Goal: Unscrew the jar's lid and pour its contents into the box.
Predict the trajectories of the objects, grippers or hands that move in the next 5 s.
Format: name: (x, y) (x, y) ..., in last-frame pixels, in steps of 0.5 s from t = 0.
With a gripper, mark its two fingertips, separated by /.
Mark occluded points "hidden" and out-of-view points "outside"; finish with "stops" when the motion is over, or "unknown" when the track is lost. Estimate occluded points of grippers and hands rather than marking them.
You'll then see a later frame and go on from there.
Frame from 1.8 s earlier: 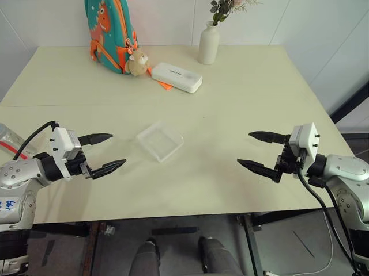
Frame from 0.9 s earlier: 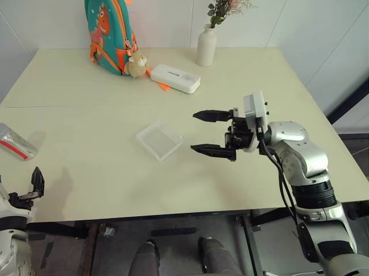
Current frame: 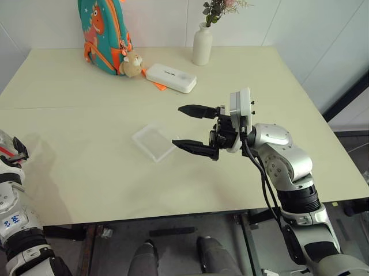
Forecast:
silver jar with red stripe: (3, 145) (2, 144) (0, 139) (92, 126) (155, 135) (167, 138) (170, 140) (170, 143) (163, 139) stops
gray round lid with red arrow: hidden hidden hidden (110, 108) (154, 118) (167, 122) (170, 124) (170, 127) (162, 121) stops
left gripper: (14, 137)/(0, 144) (17, 132)/(0, 139) (13, 129)/(0, 134) (107, 123)/(94, 115) (167, 139)/(159, 123) (179, 144)/(171, 127) (182, 145)/(174, 128) (183, 149)/(175, 131) (175, 147)/(169, 128) (178, 147)/(171, 129) (179, 146)/(171, 128)
right gripper: (172, 141)/(178, 109) (175, 142)/(182, 111) (177, 139)/(185, 109) (176, 142)/(184, 114) (156, 136)/(166, 106) (151, 132)/(161, 107) (150, 129)/(159, 110) (155, 138)/(158, 114) (166, 142)/(164, 109) (155, 130)/(157, 94) (141, 134)/(148, 102)

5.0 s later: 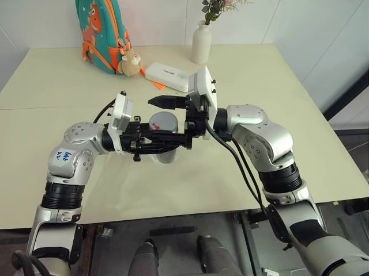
right gripper: (141, 134)/(148, 102) (175, 127)/(180, 98) (171, 128)/(175, 98) (145, 134)/(149, 102) (168, 126)/(174, 98) (177, 120)/(182, 93) (146, 130)/(150, 98) (144, 130)/(150, 101) (159, 132)/(164, 104) (156, 132)/(159, 105) (150, 133)/(153, 108)

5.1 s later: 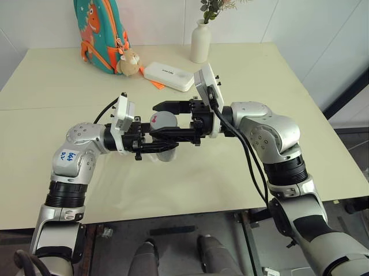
silver jar with red stripe: (164, 138) (159, 134) (154, 130) (150, 122) (133, 107) (119, 106) (131, 104) (146, 94) (147, 88) (128, 93) (85, 109)
gray round lid with red arrow: (164, 122) (198, 125) (232, 128) (236, 141) (235, 148) hidden hidden hidden hidden hidden (238, 146)
small brown pellet: hidden hidden hidden hidden hidden hidden hidden (160, 124) (165, 135) (167, 138) (167, 138)
left gripper: (179, 144)/(171, 127) (174, 139)/(166, 123) (170, 134)/(161, 118) (166, 125)/(156, 111) (148, 110)/(136, 97) (132, 108)/(118, 96) (144, 99)/(134, 106) (161, 94)/(150, 100) (163, 89)/(151, 94) (141, 94)/(126, 91) (94, 103)/(76, 102)
right gripper: (149, 133)/(152, 108) (184, 131)/(192, 113) (220, 128)/(231, 119) (226, 131)/(241, 121) (212, 129)/(225, 111) (192, 145)/(202, 121) (192, 147)/(203, 122) (191, 142)/(204, 120) (189, 140)/(203, 118) (191, 143)/(203, 120) (193, 146)/(205, 122)

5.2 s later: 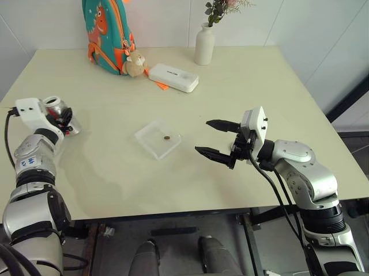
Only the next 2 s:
silver jar with red stripe: (62, 117) (55, 124) (51, 125) (51, 125) (44, 128)
left gripper: (70, 108)/(51, 110) (67, 118)/(46, 119) (65, 135)/(39, 135) (76, 153)/(49, 143) (114, 158)/(100, 135)
right gripper: (195, 148)/(206, 122) (193, 148)/(204, 122) (191, 152)/(202, 126) (197, 158)/(206, 130) (221, 156)/(229, 127)

